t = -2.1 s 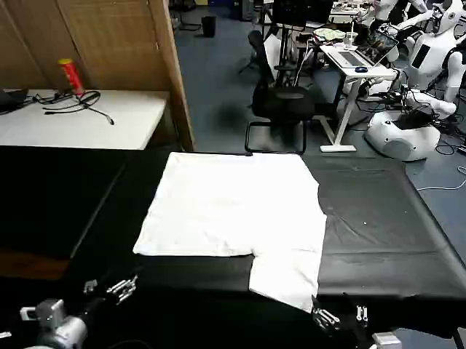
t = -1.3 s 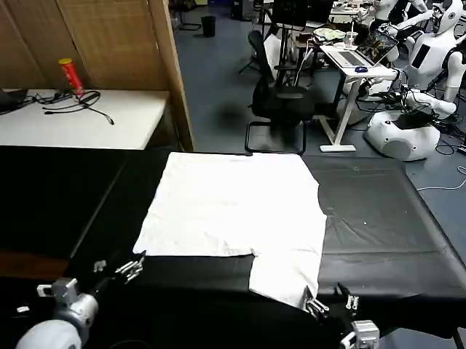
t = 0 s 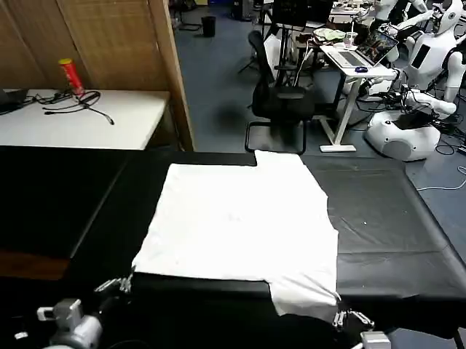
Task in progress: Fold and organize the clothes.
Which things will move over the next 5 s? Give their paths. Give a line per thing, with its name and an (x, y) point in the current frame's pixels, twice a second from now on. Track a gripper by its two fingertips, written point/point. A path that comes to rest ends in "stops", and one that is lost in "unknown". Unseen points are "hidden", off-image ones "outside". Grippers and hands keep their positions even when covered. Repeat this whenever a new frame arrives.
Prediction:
white T-shirt: (250, 228) (248, 221) (246, 213) (246, 205) (246, 203) (246, 203) (246, 203) (247, 209) (247, 223) (244, 228) (244, 228)
robot's left gripper: (137, 268)/(137, 268) (143, 251)/(143, 251) (149, 229)/(149, 229) (150, 221)/(150, 221) (140, 216)/(164, 214) (142, 230)/(166, 229) (154, 240)/(154, 240) (151, 248)/(151, 248) (130, 266)/(157, 268) (116, 263)/(145, 264) (124, 203)/(149, 201)
robot's right gripper: (338, 293)/(338, 293) (326, 252)/(326, 252) (322, 211)/(322, 211) (321, 205)/(321, 205) (310, 211)/(333, 210) (319, 232)/(341, 229) (324, 236)/(326, 236) (336, 252)/(338, 252) (322, 275)/(349, 270) (325, 252)/(353, 247) (316, 179)/(340, 177)

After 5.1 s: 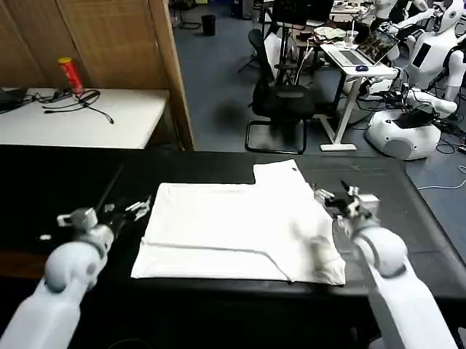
white T-shirt: (244, 228) (244, 228) (244, 228) (243, 228) (242, 228) (241, 230) (240, 238) (241, 243) (240, 245) stops
robot's left gripper: (130, 197)/(153, 195) (148, 185)/(168, 182) (154, 184)/(174, 182) (166, 184)/(167, 184) (164, 180)/(164, 180) (159, 182)/(159, 182) (154, 205)/(154, 205) (153, 225)/(153, 225) (151, 238)/(151, 238) (134, 237)/(158, 244) (133, 226)/(157, 232)
robot's right gripper: (311, 174)/(334, 172) (298, 169)/(318, 168) (293, 173)/(312, 171) (298, 174)/(300, 174) (300, 167)/(300, 167) (310, 169)/(310, 169) (318, 190)/(318, 190) (319, 221)/(319, 221) (320, 226)/(320, 226) (309, 238)/(331, 228) (322, 218)/(347, 211)

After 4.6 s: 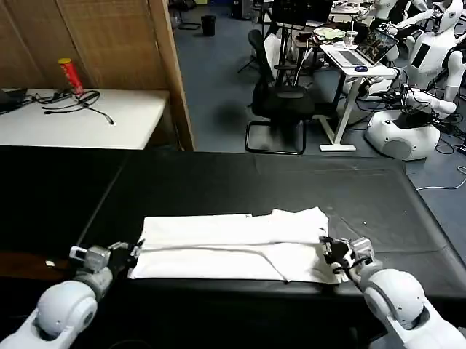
white T-shirt: (238, 247) (238, 247) (238, 247) (238, 245) (236, 242) (236, 242) (236, 242) (233, 242) (189, 237) (189, 236) (202, 237)
robot's left gripper: (134, 237)/(158, 244) (134, 219)/(158, 224) (144, 217)/(162, 215) (155, 220)/(155, 220) (142, 211)/(164, 212) (134, 210)/(157, 210) (142, 232)/(157, 231) (152, 238)/(152, 238) (117, 219)/(117, 219) (110, 216)/(110, 216) (194, 215)/(194, 215)
robot's right gripper: (310, 238)/(332, 228) (325, 207)/(349, 203) (315, 202)/(335, 201) (322, 206)/(324, 206) (314, 208)/(336, 207) (315, 206)/(339, 205) (311, 206)/(335, 204) (308, 204)/(333, 201) (311, 203)/(336, 201) (312, 208)/(337, 206) (322, 214)/(347, 213)

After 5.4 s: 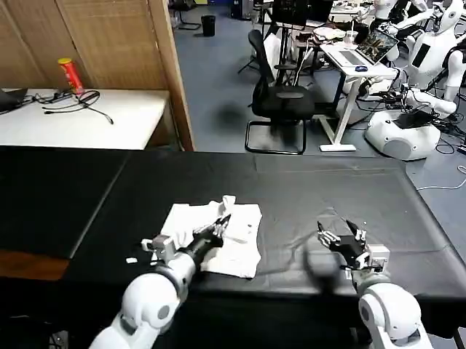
white T-shirt: (212, 238) (212, 238) (212, 238) (212, 238) (212, 238) (212, 238) (211, 238) (165, 231) (104, 217) (115, 224) (146, 237)
robot's left gripper: (230, 216)/(230, 216) (238, 216)/(240, 216) (236, 217)/(258, 218) (188, 208)/(211, 210) (166, 209)/(189, 210) (161, 224)/(178, 220) (171, 227)/(171, 227) (142, 213)/(142, 213) (75, 178)/(75, 178) (155, 205)/(182, 213) (188, 206)/(215, 213)
robot's right gripper: (320, 217)/(346, 216) (315, 219)/(340, 217) (297, 218)/(321, 213) (255, 228)/(278, 220) (259, 234)/(282, 227) (267, 215)/(292, 210) (267, 211)/(292, 206) (281, 210)/(306, 206) (280, 210)/(305, 207) (272, 218)/(296, 215) (238, 228)/(260, 223)

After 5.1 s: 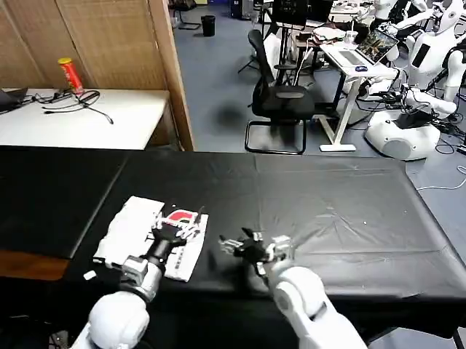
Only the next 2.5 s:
white T-shirt: (152, 239) (152, 239) (170, 237) (225, 231) (238, 230) (238, 230)
robot's left gripper: (182, 203)/(209, 210) (161, 200)/(188, 208) (151, 201)/(179, 207) (143, 205)/(170, 210) (141, 211)/(168, 214) (139, 227)/(166, 229)
robot's right gripper: (226, 229)/(249, 224) (195, 236)/(211, 230) (203, 235)/(205, 234) (261, 222)/(263, 221) (278, 220)/(299, 208) (302, 227)/(328, 220)

